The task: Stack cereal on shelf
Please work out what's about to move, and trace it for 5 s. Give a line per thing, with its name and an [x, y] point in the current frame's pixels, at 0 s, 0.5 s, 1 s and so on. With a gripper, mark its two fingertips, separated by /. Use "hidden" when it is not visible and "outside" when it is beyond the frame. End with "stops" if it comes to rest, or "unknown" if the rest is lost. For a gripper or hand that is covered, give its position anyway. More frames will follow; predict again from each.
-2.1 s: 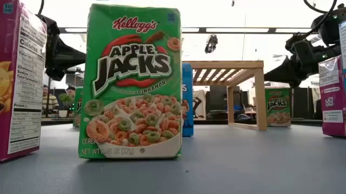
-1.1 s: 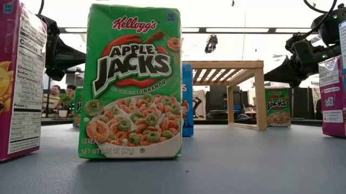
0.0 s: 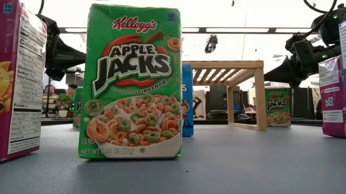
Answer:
robot's right gripper: [263, 86]/[263, 86] [263, 86]/[263, 86] [263, 86]/[263, 86] [262, 84]/[262, 84] [255, 47]/[255, 47] [269, 53]/[269, 53] [273, 63]/[273, 63] [269, 64]/[275, 65] [269, 65]/[276, 67] [269, 66]/[277, 67] [262, 71]/[269, 72]

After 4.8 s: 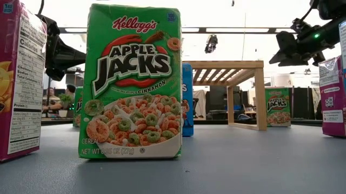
robot's right gripper: [268, 71]/[275, 72] [261, 68]/[266, 69] [266, 74]/[267, 73] [268, 72]/[268, 74] [267, 86]/[267, 87] [267, 91]/[267, 91] [270, 80]/[270, 80] [268, 88]/[267, 88] [266, 91]/[265, 91] [265, 79]/[265, 79] [269, 89]/[267, 88]

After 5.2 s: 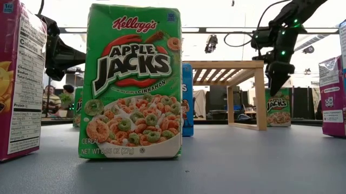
green Apple Jacks cereal box: [278, 107] [277, 107] [276, 96] [253, 57] [235, 46] [225, 52] [223, 56] [215, 58] stops
robot's right gripper: [271, 95]/[269, 93] [272, 95]/[271, 94] [273, 83]/[273, 82] [254, 40]/[254, 41] [238, 36]/[238, 38] [228, 44]/[228, 45] [225, 46]/[224, 47] [223, 43]/[222, 45] [234, 27]/[234, 28] [238, 14]/[236, 20] [227, 46]/[228, 50]

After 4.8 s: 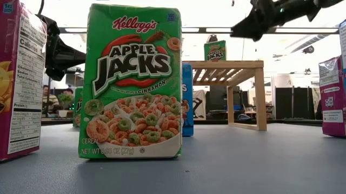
robot's left gripper: [89, 59]/[89, 59] [89, 59]/[89, 59] [89, 59]/[89, 59] [89, 59]/[89, 59] [89, 59]/[89, 59] [89, 59]/[89, 59] [89, 59]/[89, 59] [90, 54]/[90, 54] [91, 40]/[91, 40] stops
robot's right gripper: [230, 31]/[230, 36] [223, 58]/[225, 60] [224, 62]/[226, 63] [229, 48]/[229, 52] [239, 27]/[235, 34] [249, 54]/[243, 58] [250, 54]/[244, 58] [245, 41]/[240, 44] [238, 29]/[233, 34] [235, 48]/[230, 51] [235, 48]/[230, 51]

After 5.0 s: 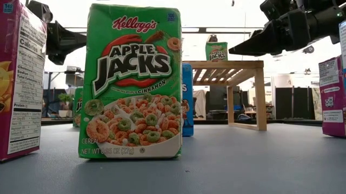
robot's left gripper: [91, 40]/[91, 40] [90, 31]/[90, 31] [89, 24]/[89, 24] [88, 21]/[89, 18] [82, 41]/[89, 41] [87, 62]/[91, 66] [94, 75]/[96, 77] [94, 85]/[94, 87] [91, 99]/[89, 99] [88, 96]/[87, 96] [97, 53]/[98, 51]
robot's right gripper: [235, 48]/[230, 51] [235, 49]/[230, 52] [234, 55]/[229, 58] [234, 55]/[229, 57] [233, 52]/[228, 54] [233, 52]/[229, 55] [235, 55]/[229, 57] [235, 56]/[230, 58] [235, 56]/[230, 58] [235, 57]/[230, 59] [234, 54]/[229, 57]

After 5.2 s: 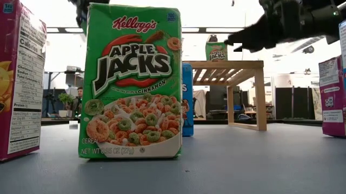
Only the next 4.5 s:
green Apple Jacks cereal box: hidden hidden hidden hidden hidden hidden [178, 9] [219, 8] [225, 25] [223, 41]
robot's left gripper: [105, 37]/[106, 33] [129, 14]/[128, 8] [142, 27]/[140, 21] [155, 19]/[154, 11] [158, 16]/[156, 8] [155, 18]/[153, 5] outside outside outside outside
robot's right gripper: [229, 37]/[225, 41] [208, 14]/[207, 21] [185, 8]/[186, 16] [165, 16]/[171, 25] [162, 21]/[166, 27] [167, 23]/[169, 26] [184, 3]/[184, 9] outside/[229, 4] [233, 26]/[232, 30] [226, 46]/[225, 50]

